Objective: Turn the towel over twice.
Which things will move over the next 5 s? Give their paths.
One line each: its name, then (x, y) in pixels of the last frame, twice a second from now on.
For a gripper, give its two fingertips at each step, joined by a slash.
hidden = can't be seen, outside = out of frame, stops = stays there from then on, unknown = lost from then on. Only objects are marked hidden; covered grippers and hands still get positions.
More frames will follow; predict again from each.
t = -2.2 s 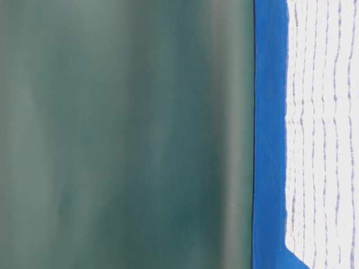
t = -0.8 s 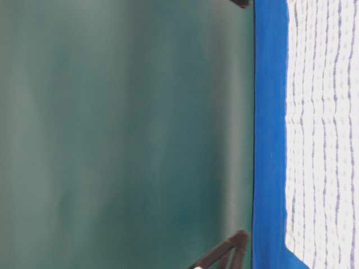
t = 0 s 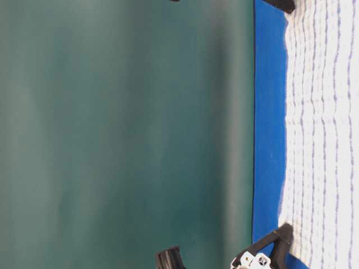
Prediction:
white and blue striped towel: (323, 133) (292, 130) (262, 127) (232, 124) (203, 120) (263, 127) (329, 135) stops
left gripper: (287, 225)/(291, 229) (238, 224)/(242, 227) (188, 223)/(192, 226) (139, 222)/(143, 224) (118, 228)/(123, 231) outside outside outside outside outside (266, 240)/(285, 253)
right gripper: (289, 11)/(293, 7) (237, 9)/(240, 5) (184, 6)/(188, 4) (131, 4)/(135, 2) outside outside outside outside outside outside outside

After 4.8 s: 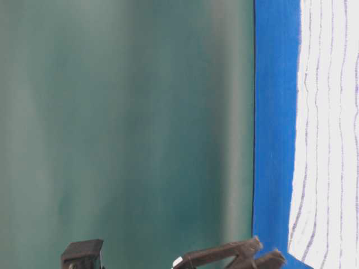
white and blue striped towel: (328, 138) (328, 138) (328, 138) (328, 136) (328, 136) (303, 138) (257, 135) (207, 130) (203, 126) (264, 133) (312, 133)
left gripper: (259, 242)/(282, 257) (276, 237)/(289, 247) (291, 233)/(296, 238) (300, 232)/(304, 237) (302, 242)/(305, 247) (242, 243)/(245, 247) (181, 233)/(184, 236) (122, 221)/(126, 224) (129, 229)/(133, 232) (192, 267)/(197, 268) outside
right gripper: outside outside outside outside outside (231, 28)/(233, 25) (182, 28)/(185, 25) (121, 29)/(124, 25) (116, 11)/(119, 7) outside outside

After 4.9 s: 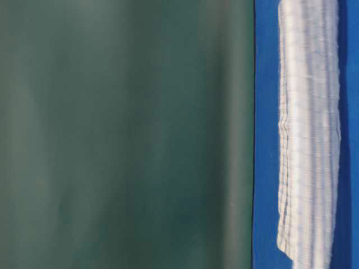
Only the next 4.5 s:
white and blue striped towel: (310, 132) (321, 134) stops

